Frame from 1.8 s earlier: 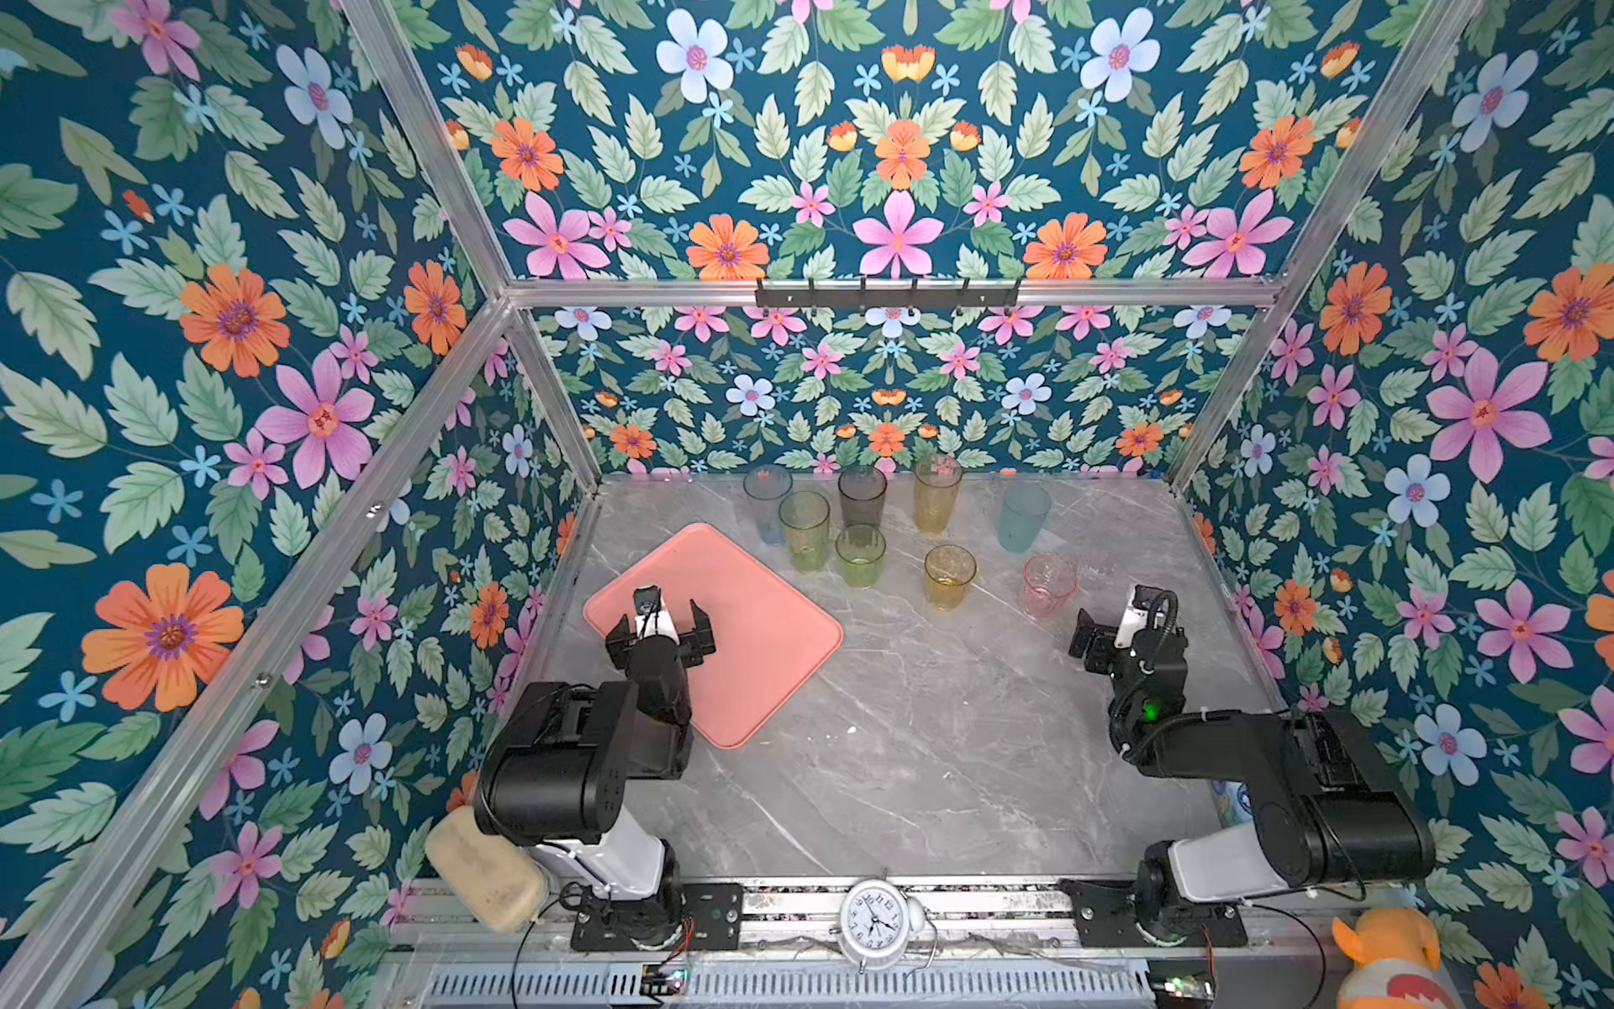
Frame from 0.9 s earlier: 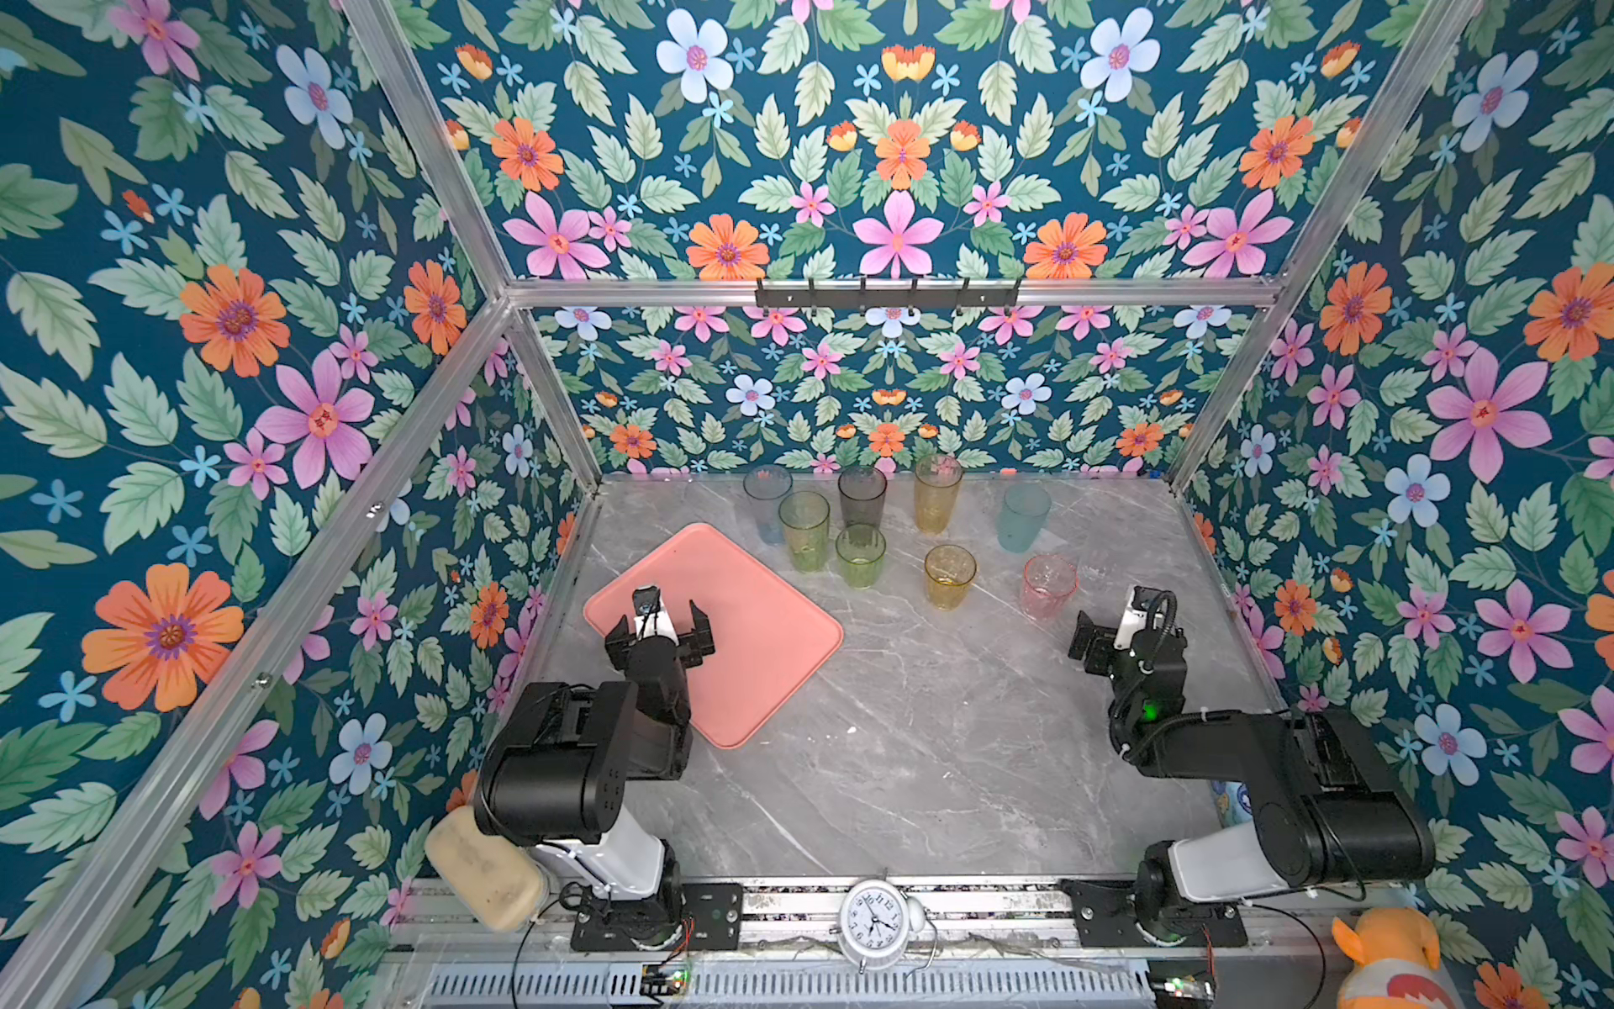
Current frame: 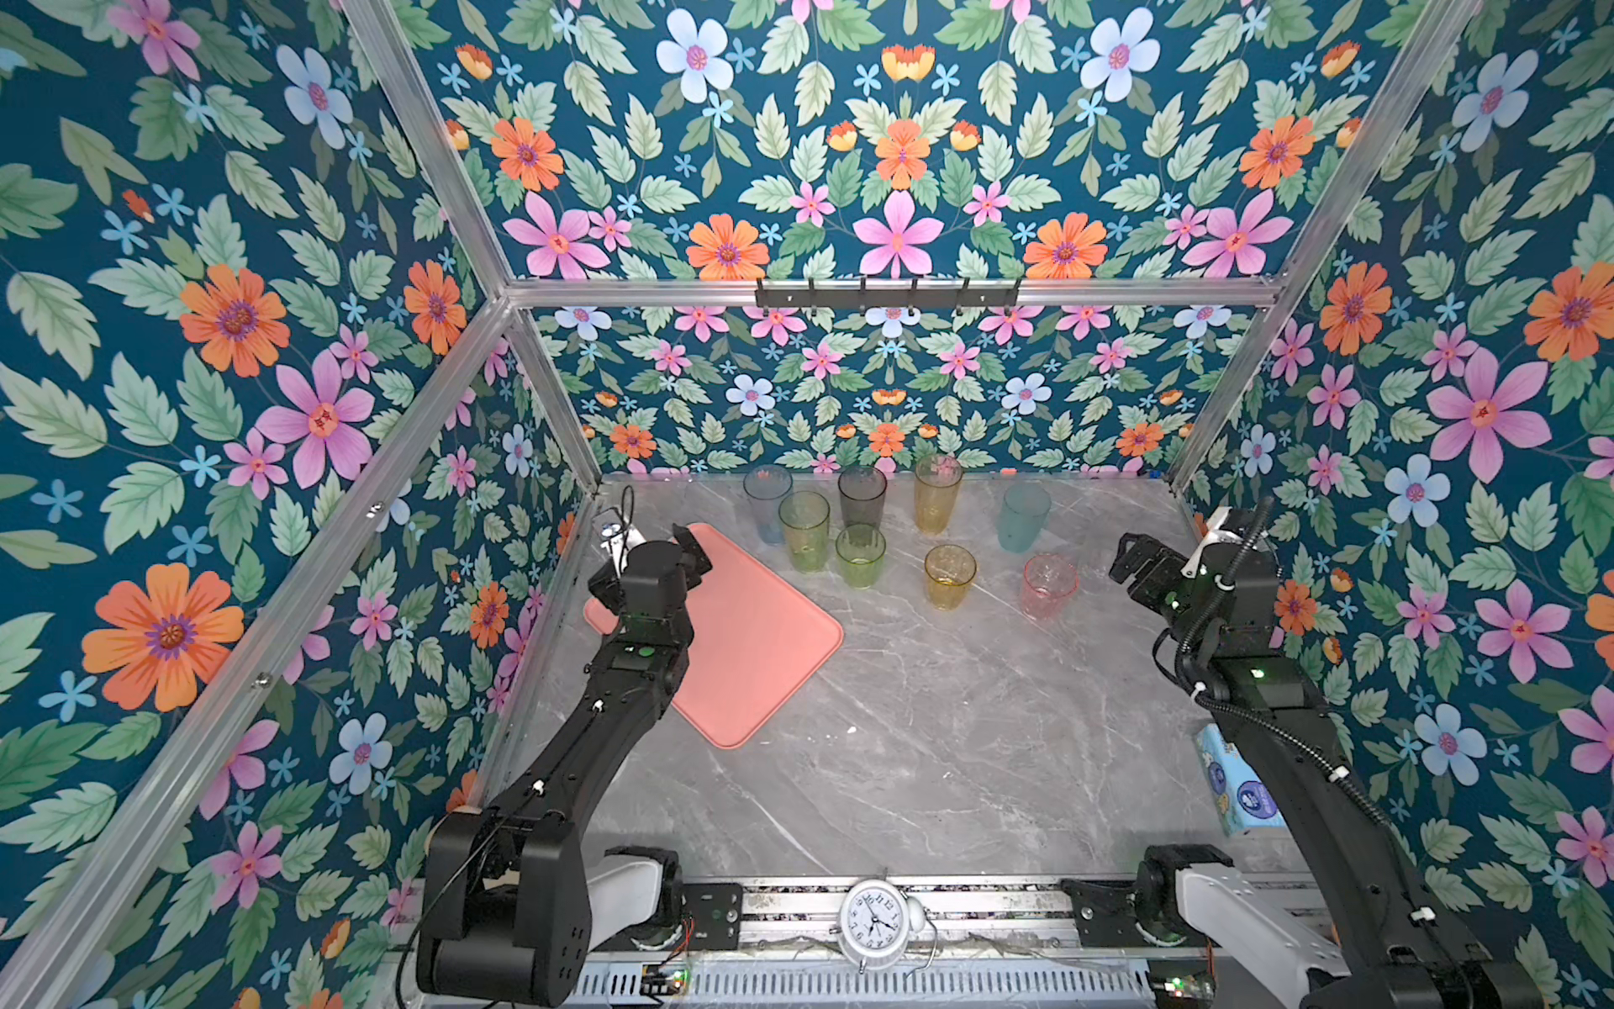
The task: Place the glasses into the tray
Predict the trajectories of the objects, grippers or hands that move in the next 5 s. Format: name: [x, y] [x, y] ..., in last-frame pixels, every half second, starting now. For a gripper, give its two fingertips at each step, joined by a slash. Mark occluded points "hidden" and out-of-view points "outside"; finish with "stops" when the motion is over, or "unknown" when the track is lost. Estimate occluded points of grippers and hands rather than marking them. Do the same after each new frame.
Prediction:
pink tray: [714, 631] [714, 631] [714, 631] [714, 631] [715, 631] [731, 632] [770, 641] [818, 657] [864, 675] [895, 681] [905, 681]
left gripper: [613, 540]/[676, 522] [767, 608]/[797, 618] [800, 669]/[814, 684] [808, 691]/[818, 704] [808, 704]/[816, 715] [831, 710]/[839, 720] [885, 716]/[893, 726] [946, 725]/[951, 735] [996, 732]/[999, 742] [1026, 723]/[1028, 734] [1038, 718]/[1040, 728]
right gripper: [1122, 535]/[1160, 565] [1042, 573]/[1067, 600] [1004, 592]/[1036, 619] [991, 595]/[1026, 624] [987, 599]/[1022, 627] [991, 600]/[1026, 630] [1007, 600]/[1039, 631] [1020, 603]/[1052, 634] [1027, 604]/[1058, 637] stops

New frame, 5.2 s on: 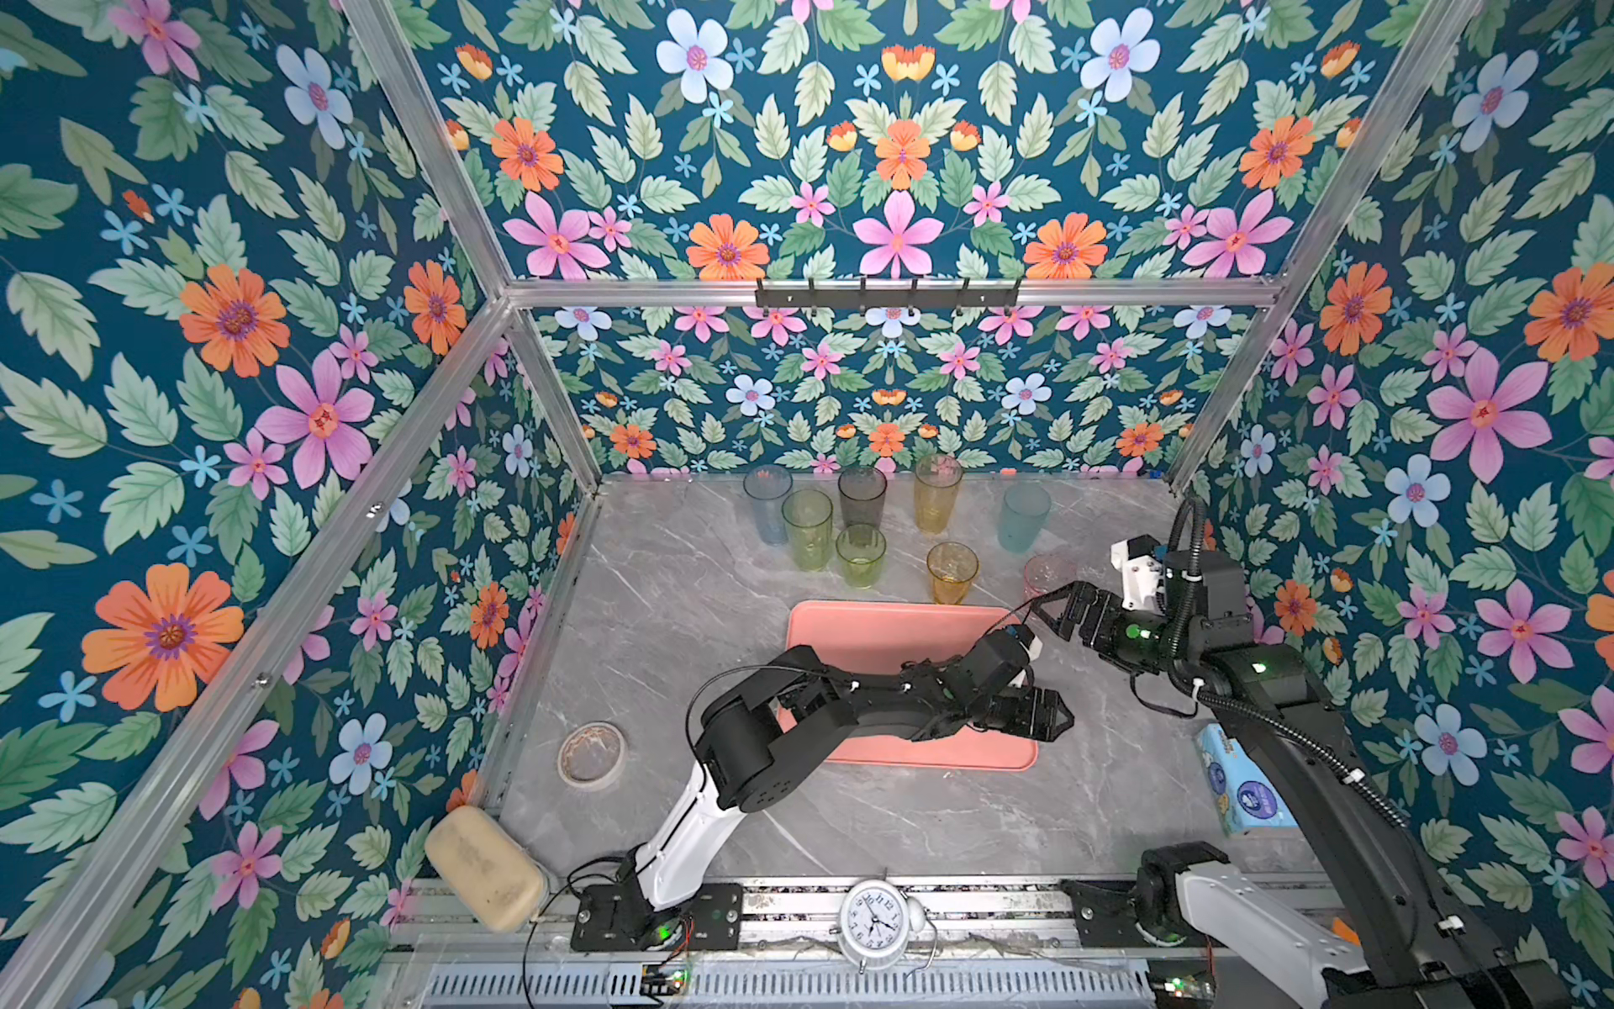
left gripper: [1042, 716]/[1044, 726] [1037, 689]/[1039, 719] [967, 587]/[962, 622] [901, 500]/[903, 531] [807, 467]/[827, 484] [764, 472]/[787, 475] [746, 480]/[769, 477] [747, 484]/[764, 482] [749, 484]/[759, 482] stops
right gripper: [1032, 603]/[1064, 633] [1029, 600]/[1062, 633] [1013, 601]/[1046, 634] [969, 611]/[1004, 644] [940, 619]/[975, 652] [929, 630]/[966, 664] stops

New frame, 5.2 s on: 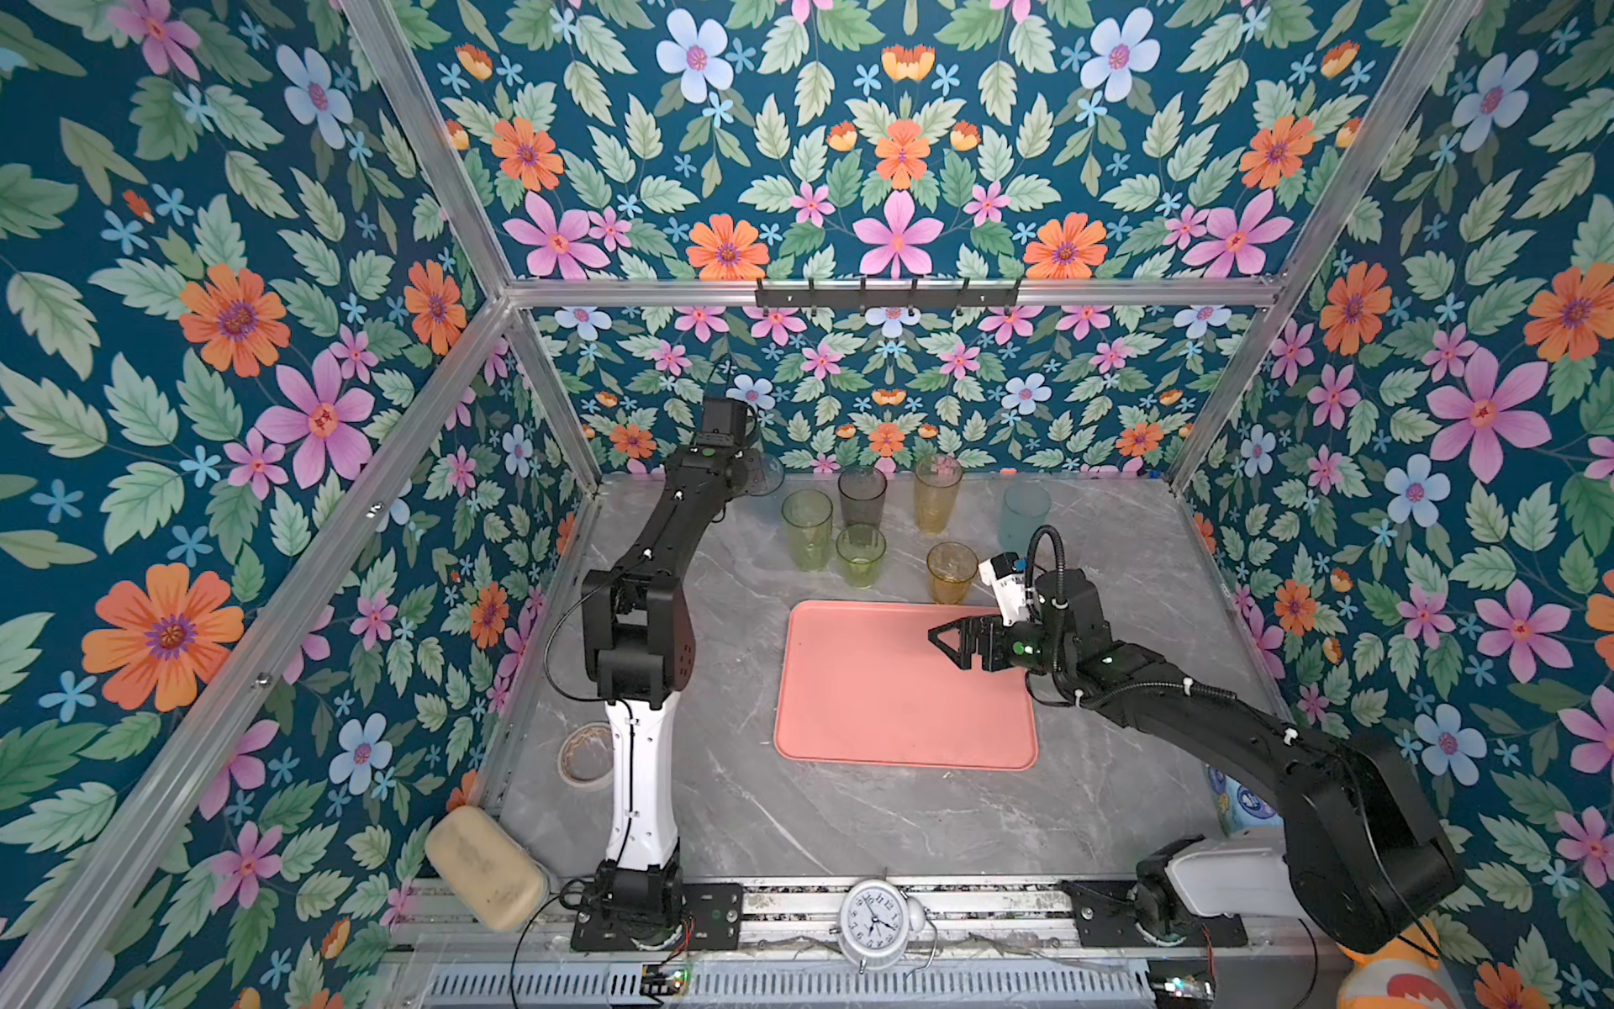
tall blue glass: [759, 489] [749, 489] [756, 526] [799, 576] [818, 600] stops
left gripper: [739, 477]/[749, 474] [721, 476]/[731, 476] [728, 513]/[738, 513] [769, 564]/[779, 564] [789, 590]/[799, 590] [796, 595]/[806, 595] [799, 595]/[810, 595] [797, 599]/[817, 598] [790, 594]/[818, 590] [779, 566]/[809, 560] [768, 526]/[798, 518]

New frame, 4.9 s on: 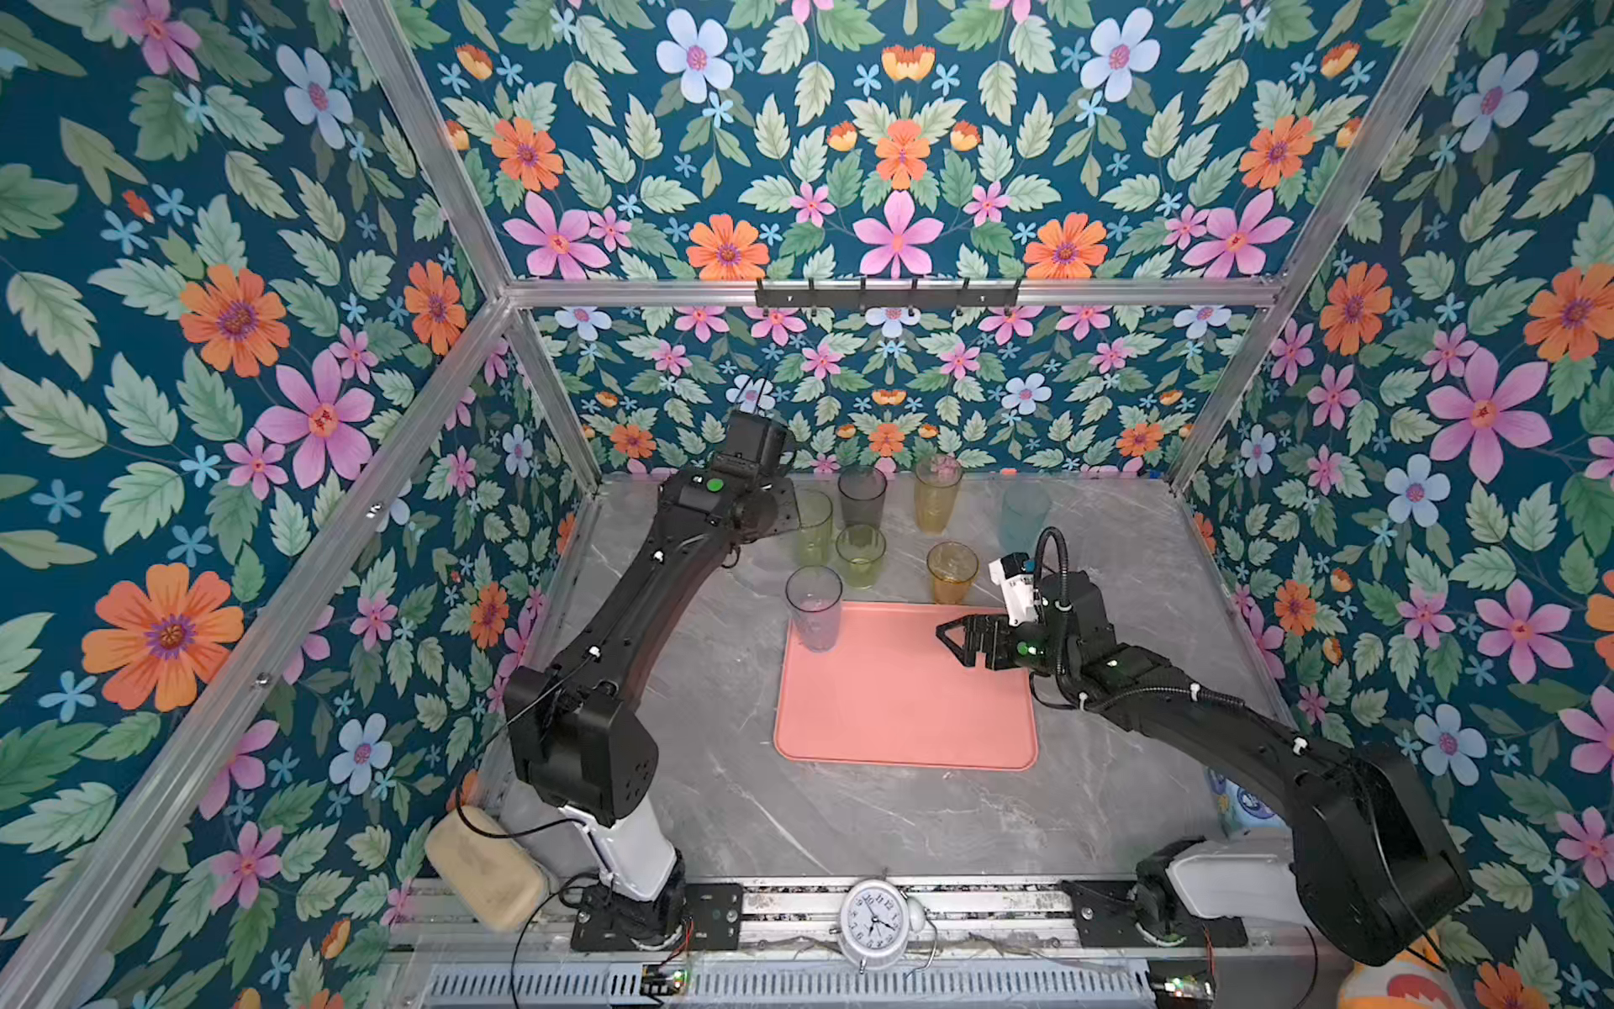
tall green glass: [807, 527] [807, 527] [807, 527] [807, 527] [807, 527] [807, 527] [806, 526] [803, 521] [798, 516] [783, 515] [762, 527]
left gripper: [769, 535]/[799, 527] [765, 505]/[794, 497] [770, 506]/[797, 498] [776, 515]/[803, 508] [781, 521]/[804, 516] [787, 522]/[801, 517] [789, 519]/[799, 517] [788, 516]/[798, 514] [783, 513]/[793, 510] [768, 514]/[778, 512] [749, 522]/[759, 520]

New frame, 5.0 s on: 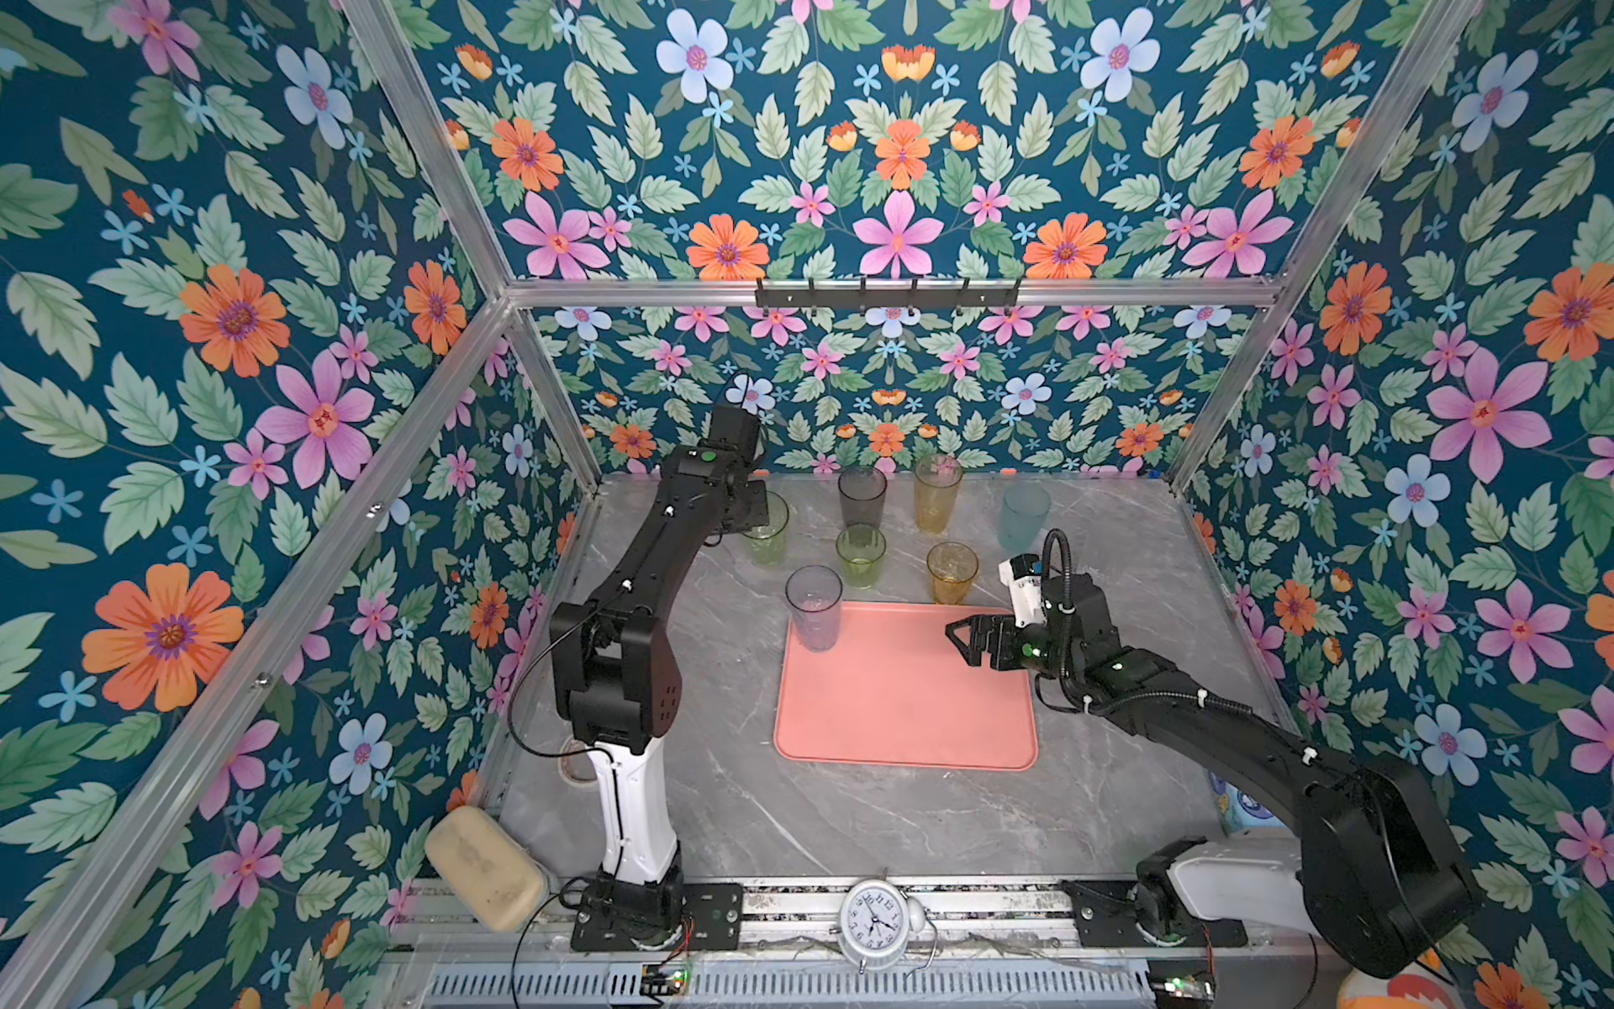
tall green glass: [762, 527] [741, 557] [734, 588] [748, 621] [772, 647] [790, 655] [805, 659] stops
left gripper: [749, 522]/[759, 520] [729, 552]/[739, 550] [716, 588]/[726, 585] [727, 619]/[737, 617] [751, 645]/[761, 642] [771, 652]/[781, 649] [787, 654]/[797, 651] [793, 655]/[803, 652] [794, 652]/[807, 650] [790, 650]/[812, 647] [785, 638]/[811, 633]

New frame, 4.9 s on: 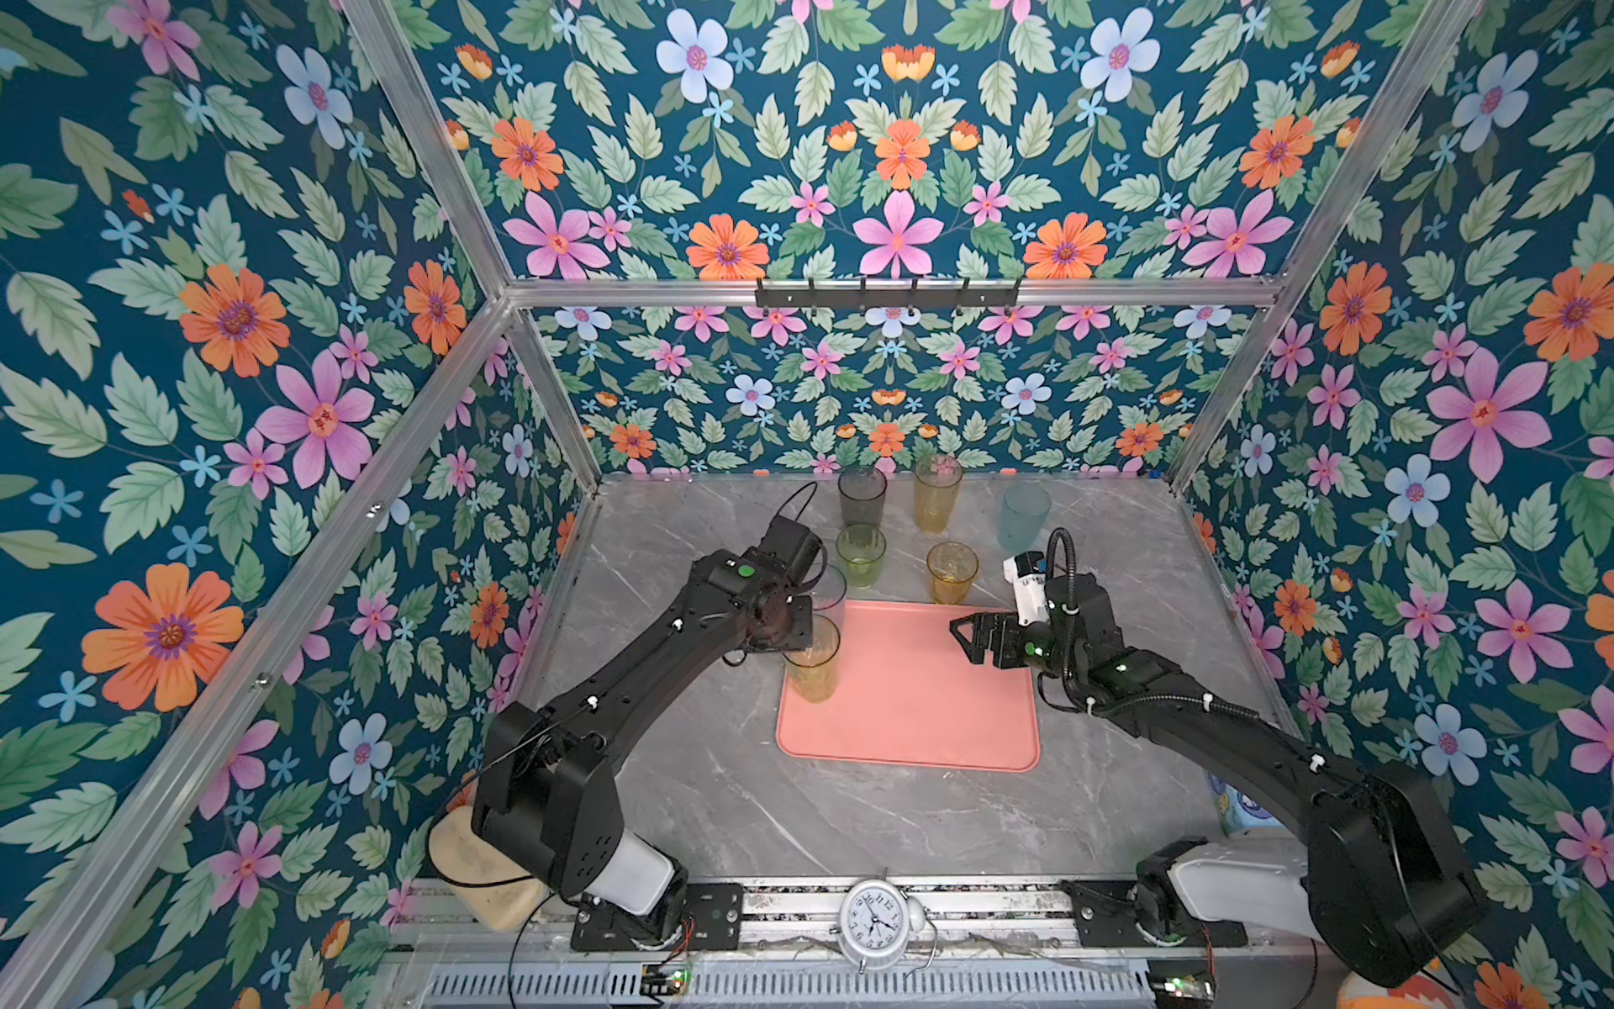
left gripper: [784, 648]/[810, 643] [787, 598]/[815, 593] [792, 541]/[820, 533] [796, 513]/[820, 503] [810, 503]/[833, 491] [824, 501]/[846, 489] [830, 499]/[851, 488] stops

